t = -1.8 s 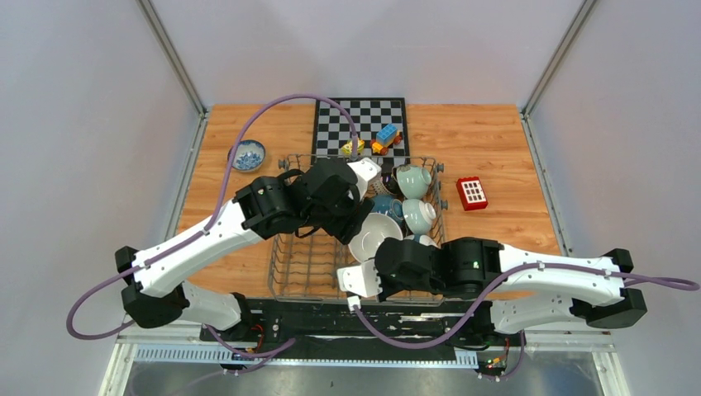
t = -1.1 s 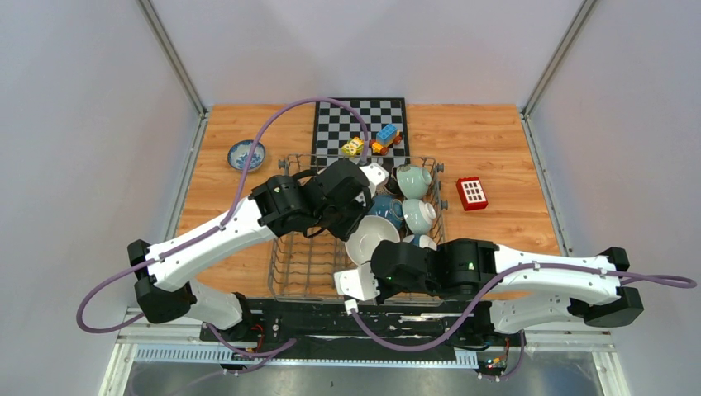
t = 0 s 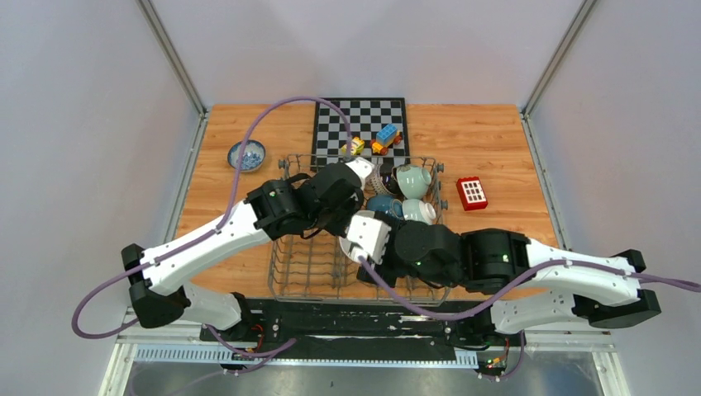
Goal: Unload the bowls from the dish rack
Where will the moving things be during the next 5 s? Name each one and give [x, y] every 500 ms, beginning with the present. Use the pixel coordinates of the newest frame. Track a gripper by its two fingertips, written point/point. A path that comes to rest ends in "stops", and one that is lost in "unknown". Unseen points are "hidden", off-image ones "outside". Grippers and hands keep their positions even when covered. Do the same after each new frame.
white bowl: [365, 237] [341, 216] [333, 212] [329, 212] [332, 211] [351, 205] [370, 199] [434, 173] [478, 146] [483, 139] [481, 141]
robot's left gripper: [348, 221]/[348, 221] [318, 211]/[318, 211] [310, 213]/[310, 213] [305, 214]/[305, 214] [304, 214]/[304, 214] [297, 211]/[318, 205] [278, 214]/[309, 211] [259, 232]/[288, 227] [260, 234]/[288, 230] [262, 233]/[293, 230] [263, 235]/[294, 232]
robot's right gripper: [363, 262]/[373, 230] [373, 210]/[394, 202] [353, 212]/[372, 207] [346, 210]/[357, 207] [347, 210]/[350, 209] [351, 209]/[351, 209] [377, 193]/[377, 193] [467, 168]/[467, 168] [501, 158]/[501, 158] [503, 153]/[503, 153] [495, 154]/[495, 154]

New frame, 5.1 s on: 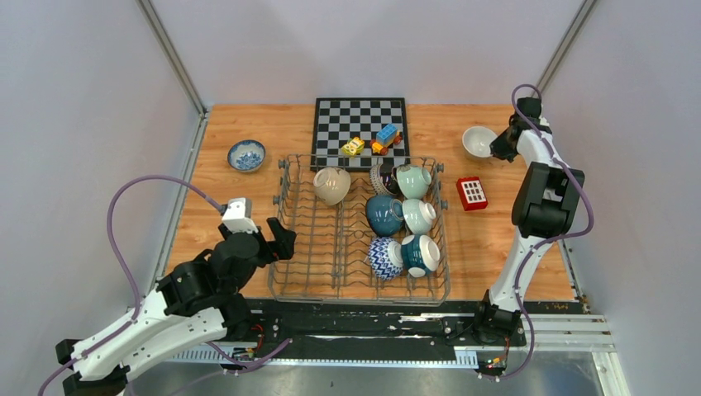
robot's left gripper: [262, 235]/[294, 232] [263, 236]/[295, 233] [264, 238]/[295, 234] [263, 233]/[294, 230] [256, 219]/[291, 218] [280, 214]/[314, 216] [293, 206]/[327, 207] [297, 189]/[324, 183] [299, 190]/[319, 184] stops
robot's right gripper: [494, 154]/[494, 154] [494, 155]/[494, 155] [490, 154]/[497, 160] [499, 111]/[519, 129] [417, 118]/[453, 120] [384, 175]/[413, 171] [381, 184]/[402, 182] [345, 175]/[361, 178] [338, 173]/[356, 179] [337, 174]/[356, 180] [336, 177]/[353, 183]

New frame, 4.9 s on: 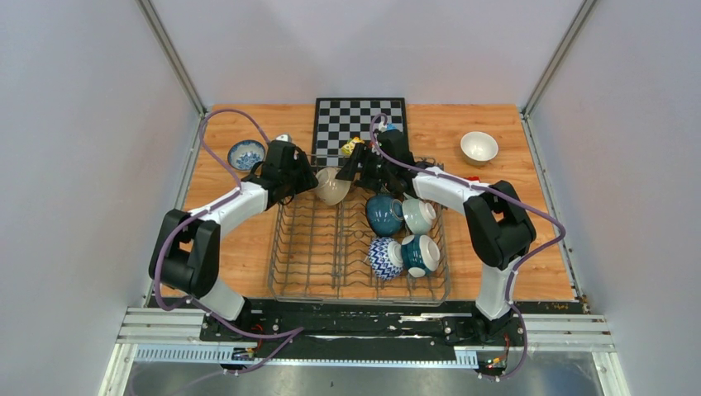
beige bowl: [332, 185] [331, 185] [330, 186] [328, 186] [327, 186] [325, 185] [321, 185] [316, 182] [310, 181] [312, 186] [332, 186]
robot's left gripper: [301, 187]/[317, 181] [302, 186]/[317, 181] [300, 187]/[315, 182] [298, 191]/[313, 186] [297, 192]/[312, 186] [294, 191]/[309, 186] [289, 190]/[304, 185] [284, 187]/[300, 182] [270, 185]/[287, 179] [256, 175]/[278, 164] [242, 182]/[272, 165]
robot's right gripper: [336, 177]/[353, 183] [335, 180]/[350, 187] [333, 177]/[345, 182] [328, 177]/[336, 182] [324, 180]/[328, 183] [321, 180]/[323, 182] [318, 179]/[319, 180] [311, 178]/[312, 179] [302, 177]/[303, 177] [300, 183]/[301, 183] [324, 188]/[325, 188]

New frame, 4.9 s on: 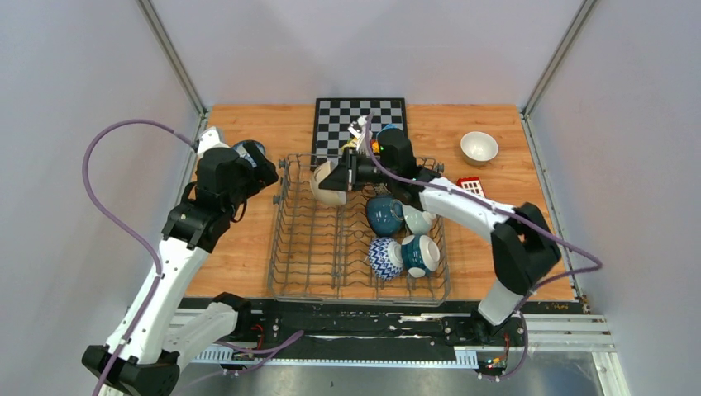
beige bowl: [328, 184] [370, 205] [390, 227] [376, 239] [363, 250] [359, 252] [358, 253] [357, 252] [356, 251] [353, 248] [337, 231]
robot's left gripper: [242, 181]/[272, 164] [264, 184]/[291, 170] [306, 201]/[334, 206] [312, 211]/[341, 225] [327, 225]/[348, 238] [326, 230]/[341, 239] [332, 235]/[342, 242] [340, 242]/[343, 244] [342, 241]/[344, 243] [336, 236]/[338, 237] [313, 218]/[316, 219]
robot's right gripper: [319, 186]/[320, 186] [362, 226]/[363, 225] [381, 256]/[382, 253] [371, 273]/[371, 270] [364, 277]/[364, 274] [362, 278]/[361, 276] [361, 279]/[360, 276] [361, 279]/[360, 276] [360, 278]/[360, 276] [361, 285]/[358, 254] [364, 243]/[383, 209]

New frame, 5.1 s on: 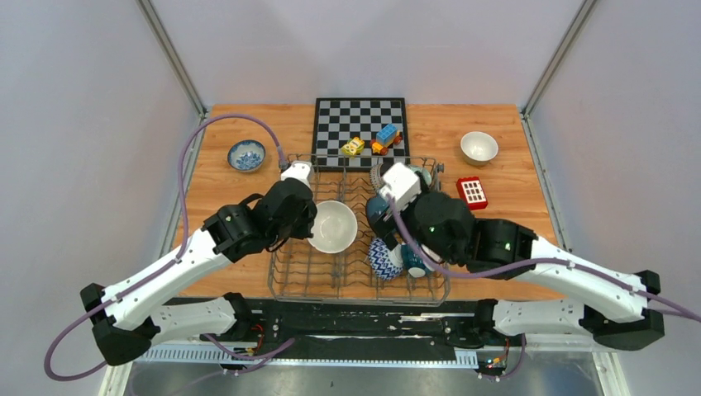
beige bowl: [332, 226] [324, 219] [318, 222] [315, 224] [320, 226] [327, 230] [400, 166] [469, 130] [482, 131] [479, 131] [479, 136]
robot's left gripper: [310, 220]/[312, 220] [304, 221]/[306, 220] [297, 230]/[299, 229] [293, 231]/[295, 230] [295, 231]/[296, 230] [287, 228]/[318, 216] [269, 214]/[301, 210] [262, 225]/[294, 222] [262, 224]/[295, 220] [266, 226]/[299, 223] [268, 228]/[300, 225]
robot's right gripper: [373, 220]/[399, 194] [358, 213]/[381, 207] [336, 212]/[353, 209] [333, 215]/[345, 211] [337, 217]/[337, 217] [348, 219]/[348, 219] [439, 148]/[439, 148] [498, 135]/[498, 135] [501, 135]/[501, 135] [498, 141]/[498, 141] [498, 147]/[498, 147]

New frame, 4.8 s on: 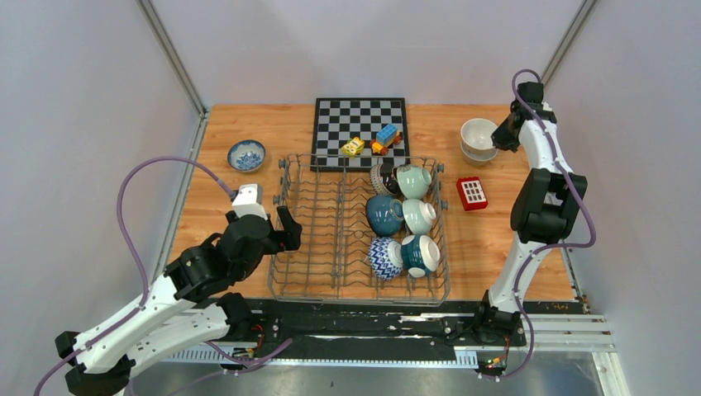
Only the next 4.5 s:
robot's left gripper: [267, 228]/[300, 225] [269, 231]/[302, 227] [272, 232]/[304, 229] [274, 232]/[306, 229] [276, 234]/[308, 231] [278, 235]/[310, 232] [279, 235]/[311, 233] [273, 230]/[306, 227] [270, 223]/[303, 222] [326, 243]/[349, 248]
robot's right gripper: [497, 145]/[497, 145] [498, 148]/[498, 148] [496, 149]/[496, 149] [497, 151]/[497, 151] [495, 152]/[496, 152] [490, 147]/[498, 155] [489, 140]/[505, 154] [481, 109]/[498, 122] [423, 153]/[444, 156] [431, 235]/[448, 235]

